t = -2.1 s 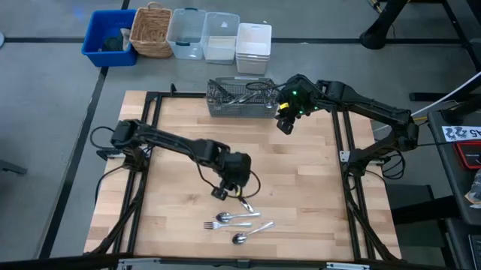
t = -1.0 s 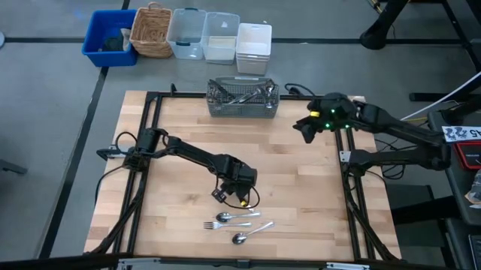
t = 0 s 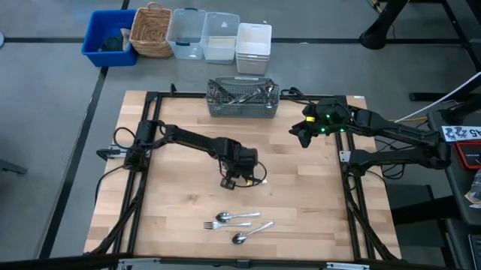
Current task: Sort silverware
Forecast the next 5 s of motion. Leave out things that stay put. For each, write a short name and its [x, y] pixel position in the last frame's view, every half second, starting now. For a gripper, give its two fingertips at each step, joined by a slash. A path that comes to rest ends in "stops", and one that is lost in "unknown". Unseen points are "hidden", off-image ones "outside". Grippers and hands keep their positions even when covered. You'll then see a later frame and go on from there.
silver table knife: [248, 177] [251, 142] [252, 102] [250, 71] [252, 79] [251, 85] [249, 92] [248, 97] stops
robot's left gripper: [239, 171]/[239, 172] [248, 145]/[248, 146] [250, 103]/[251, 104] [244, 75]/[245, 76] [248, 85]/[248, 86] [244, 93]/[245, 94] [244, 99]/[245, 100] [236, 96]/[240, 102] [229, 95]/[232, 101] [214, 123]/[216, 129] [206, 156]/[208, 161]
robot's right gripper: [289, 132]/[292, 128] [290, 132]/[293, 128] [291, 130]/[294, 126] [291, 127]/[294, 123] [291, 126]/[295, 122] [291, 126]/[295, 122] [291, 126]/[295, 122] [291, 126]/[295, 122] [284, 127]/[286, 122] [258, 154]/[259, 148] [251, 197]/[250, 190]

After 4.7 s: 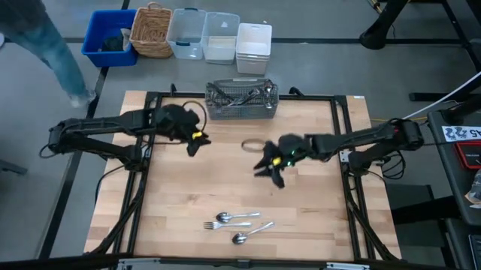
silver spoon: [236, 216] [236, 216] [236, 216] [236, 218] [236, 218] [235, 215] [233, 204] [240, 165] [257, 110] [264, 95] [269, 90]
robot's left gripper: [209, 136]/[211, 141] [206, 168]/[206, 174] [201, 182]/[201, 189] [199, 186]/[199, 193] [199, 185]/[199, 192] [199, 184]/[200, 191] [201, 180]/[201, 187] [202, 174]/[203, 181] [202, 158]/[205, 164] [198, 119]/[204, 123] [196, 99]/[202, 103]
robot's right gripper: [255, 174]/[254, 168] [246, 207]/[245, 200] [234, 218]/[233, 211] [239, 218]/[238, 211] [239, 218]/[238, 211] [237, 215]/[237, 211] [233, 206]/[233, 205] [237, 174]/[237, 173] [262, 108]/[263, 108] [260, 84]/[260, 83] [262, 77]/[263, 77]

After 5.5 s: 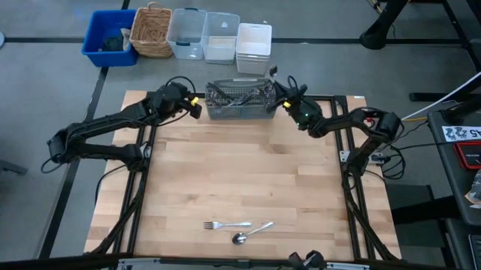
silver spoon: [274, 86] [269, 88] [266, 89] [265, 90] stops
robot's left gripper: [190, 92]/[197, 96] [192, 93]/[198, 96] [192, 93]/[198, 96] [192, 93]/[198, 96] [192, 93]/[198, 97] [205, 109]/[209, 114] [213, 153]/[213, 159] [200, 206]/[201, 211] [197, 224]/[202, 227] [203, 225]/[208, 227] [208, 222]/[209, 222]
robot's right gripper: [275, 83]/[275, 83] [269, 83]/[270, 83] [269, 86]/[270, 85] [268, 88]/[270, 87] [267, 87]/[271, 83] [258, 101]/[260, 96] [249, 133]/[250, 127] [247, 163]/[246, 157] [248, 176]/[247, 169] stops

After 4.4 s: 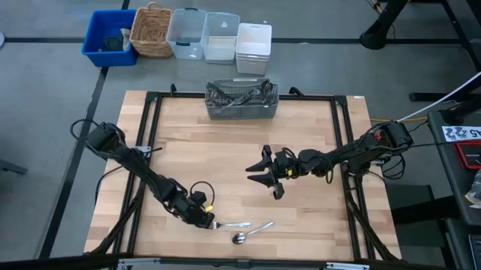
silver fork: [227, 225] [227, 225] [227, 226] [227, 227] [227, 228] [228, 228] [229, 229] [231, 229] [208, 170] [195, 111] [204, 76]
robot's left gripper: [202, 225]/[207, 227] [208, 221]/[210, 222] [208, 221]/[209, 222] [202, 226]/[207, 228] [203, 231]/[207, 232] [204, 230]/[209, 231] [207, 232]/[211, 233] [210, 232]/[210, 232] [205, 188]/[205, 188] [180, 103]/[180, 103] [185, 67]/[185, 67]
robot's right gripper: [247, 177]/[246, 170] [247, 178]/[246, 172] [247, 179]/[245, 172] [247, 179]/[245, 172] [247, 179]/[245, 173] [247, 180]/[245, 173] [247, 180]/[245, 173] [247, 179]/[245, 173] [256, 166]/[255, 158] [258, 153]/[257, 145] [256, 142]/[257, 134]

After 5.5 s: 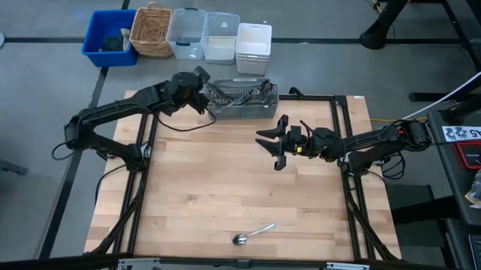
robot's left gripper: [201, 77]/[201, 77] [208, 89]/[208, 89] [209, 88]/[207, 92] [207, 89]/[208, 94] [210, 128]/[214, 133] [219, 175]/[222, 180] [226, 215]/[228, 220] [223, 225]/[226, 229] [223, 224]/[226, 229] [224, 225]/[227, 229] [221, 233]/[225, 235]
robot's right gripper: [256, 140]/[257, 133] [255, 141]/[256, 134] [255, 142]/[255, 135] [254, 152]/[254, 145] [260, 185]/[257, 178] [267, 212]/[264, 204] [255, 230]/[253, 223] [254, 237]/[253, 230] [257, 238]/[255, 232] [255, 233]/[255, 232] [251, 233]/[251, 232]

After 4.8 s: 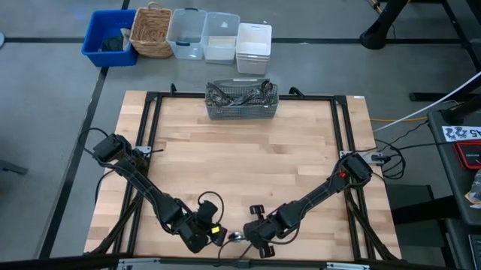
silver spoon: [249, 234] [243, 233] [241, 234] [240, 234] [240, 233] [240, 228] [250, 193] [253, 133] [251, 93] [256, 90] [261, 94]
robot's left gripper: [224, 229]/[227, 231] [220, 234]/[224, 236] [221, 233]/[225, 234] [221, 232]/[225, 235] [224, 231]/[225, 231] [225, 227]/[225, 227] [233, 201]/[233, 201] [247, 121]/[247, 121] [237, 77]/[237, 77] [252, 80]/[252, 80] [262, 87]/[262, 87]
robot's right gripper: [252, 235]/[252, 234] [246, 232]/[246, 231] [243, 234]/[243, 233] [241, 231]/[241, 231] [241, 232]/[241, 231] [244, 238]/[244, 230] [262, 199]/[263, 190] [303, 154]/[305, 145] [306, 150]/[307, 144] [305, 151]/[305, 146] [307, 147]/[307, 143]

